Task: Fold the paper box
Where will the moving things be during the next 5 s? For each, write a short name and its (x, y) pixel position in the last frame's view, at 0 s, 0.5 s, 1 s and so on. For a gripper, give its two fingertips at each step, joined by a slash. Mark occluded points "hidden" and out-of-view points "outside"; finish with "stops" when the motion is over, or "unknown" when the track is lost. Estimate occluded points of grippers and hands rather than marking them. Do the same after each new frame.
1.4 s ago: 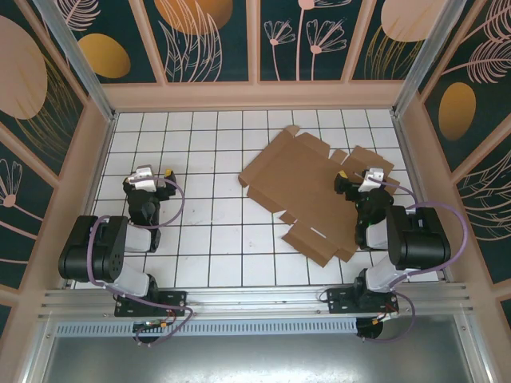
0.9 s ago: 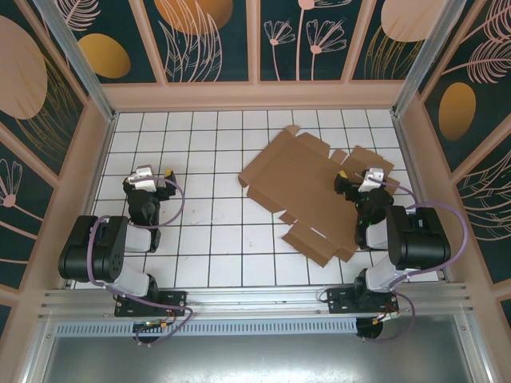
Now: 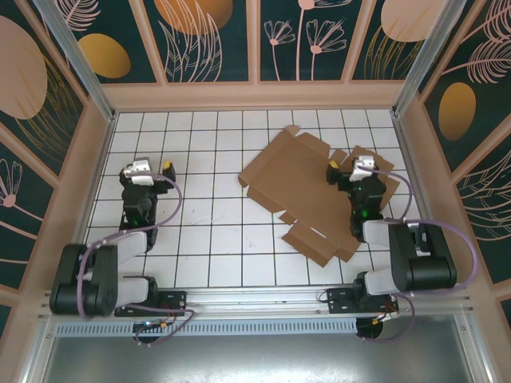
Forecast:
brown cardboard box blank: (318, 194) (318, 194) (318, 194) (310, 191) (290, 183) (273, 178) (268, 184) (263, 191) (259, 197) (257, 205) (255, 211)
robot's left gripper: (135, 165)/(165, 162) (160, 113)/(192, 111) (259, 144)/(263, 144) (273, 167)/(274, 167) (257, 188)/(257, 188) (266, 219)/(267, 219) (259, 195)/(260, 195) (252, 173)/(253, 173) (249, 192)/(249, 192) (244, 203)/(244, 203) (250, 185)/(250, 185)
robot's right gripper: (335, 162)/(363, 162) (289, 124)/(317, 119) (314, 182)/(324, 186) (333, 194)/(333, 194) (323, 173)/(323, 173) (275, 161)/(276, 161) (271, 156)/(278, 158) (278, 170)/(286, 171) (272, 174)/(280, 175) (268, 185)/(276, 185) (267, 174)/(282, 174)

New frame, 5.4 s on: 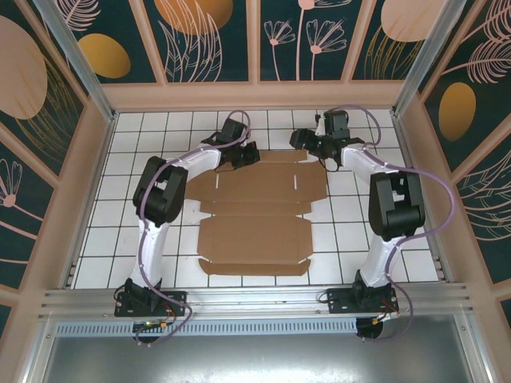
robot's left gripper: (258, 158)/(258, 158) (258, 162)/(258, 162) (258, 162)/(259, 162) (258, 162)/(259, 162) (258, 161)/(259, 161) (254, 168)/(254, 168) (251, 181)/(252, 181) stops
robot's right gripper: (292, 140)/(308, 146) (295, 144)/(311, 151) (290, 145)/(305, 153) (277, 148)/(289, 155) (288, 144)/(302, 150) (316, 163)/(332, 170) (310, 175)/(322, 182) (311, 178)/(315, 182) (288, 174)/(293, 176) (266, 178)/(281, 181) (293, 168)/(308, 172)

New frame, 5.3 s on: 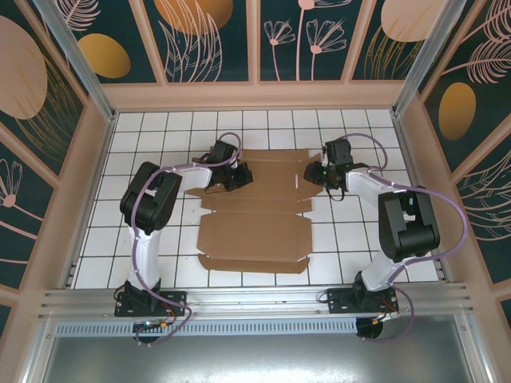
robot's left gripper: (251, 180)/(251, 180) (250, 180)/(250, 180) (250, 179)/(250, 179) (250, 179)/(250, 179) (250, 179)/(250, 179) (250, 179)/(250, 179) (216, 143)/(225, 138) (195, 153)/(205, 145) (196, 148)/(210, 139) (205, 152)/(216, 143) (217, 152)/(226, 143)
robot's right gripper: (308, 174)/(318, 178) (312, 178)/(314, 178) (313, 171)/(328, 170) (303, 196)/(318, 200) (289, 199)/(301, 203) (287, 197)/(298, 199) (271, 171)/(290, 170) (254, 181)/(276, 175) (254, 185)/(275, 179) stops

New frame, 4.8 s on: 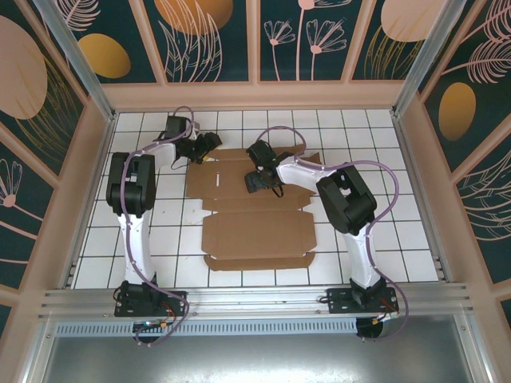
robot's left gripper: (212, 153)/(221, 144) (226, 149)/(235, 141) (187, 145)/(198, 136) (182, 177)/(195, 169) (195, 177)/(203, 172) (204, 178)/(210, 173) (223, 172)/(233, 164) (221, 171)/(234, 163) (203, 163)/(212, 160) (202, 171)/(204, 171) (197, 165)/(212, 163)

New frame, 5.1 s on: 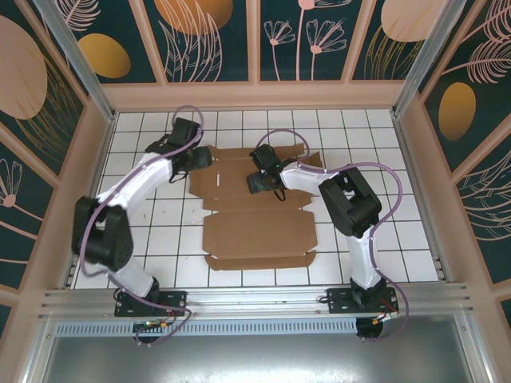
brown cardboard box blank: (258, 207) (258, 207) (258, 207) (259, 207) (256, 211) (251, 203) (246, 194) (244, 189) stops
robot's left gripper: (191, 162)/(206, 159) (199, 212)/(215, 207) (212, 203)/(226, 197) (220, 196)/(233, 192) (241, 177)/(242, 177) (240, 197)/(241, 196) (240, 177)/(241, 177) (226, 174)/(227, 174) (220, 193)/(221, 193) stops
robot's right gripper: (255, 185)/(273, 180) (255, 185)/(273, 180) (255, 185)/(273, 180) (255, 186)/(274, 180) (276, 174)/(280, 174) (273, 169)/(273, 169) (280, 191)/(284, 191) (288, 171)/(307, 175) (287, 177)/(302, 180) (285, 179)/(296, 185) (291, 180)/(300, 186)

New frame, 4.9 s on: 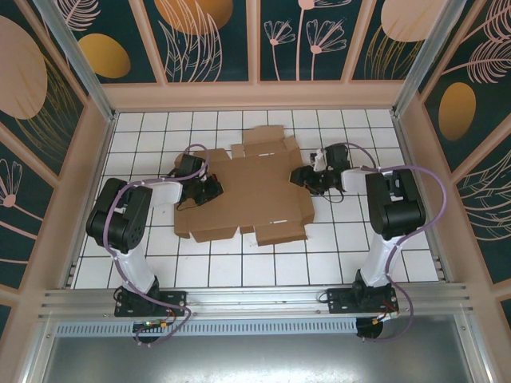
robot's left gripper: (220, 192)/(220, 192) (222, 191)/(222, 191) (222, 191)/(222, 191) (222, 191)/(222, 191) (222, 191)/(222, 191) (229, 194)/(229, 194) (243, 201)/(243, 201) (246, 198)/(247, 198) (220, 190)/(220, 190) (212, 170)/(216, 165) (218, 146)/(221, 140)
robot's right gripper: (290, 180)/(299, 185) (292, 179)/(297, 185) (288, 182)/(297, 187) (286, 185)/(297, 188) (292, 187)/(297, 190) (299, 174)/(301, 175) (288, 161)/(290, 160) (271, 165)/(273, 163) (276, 157)/(277, 155) (262, 143)/(262, 142) (261, 146)/(261, 145)

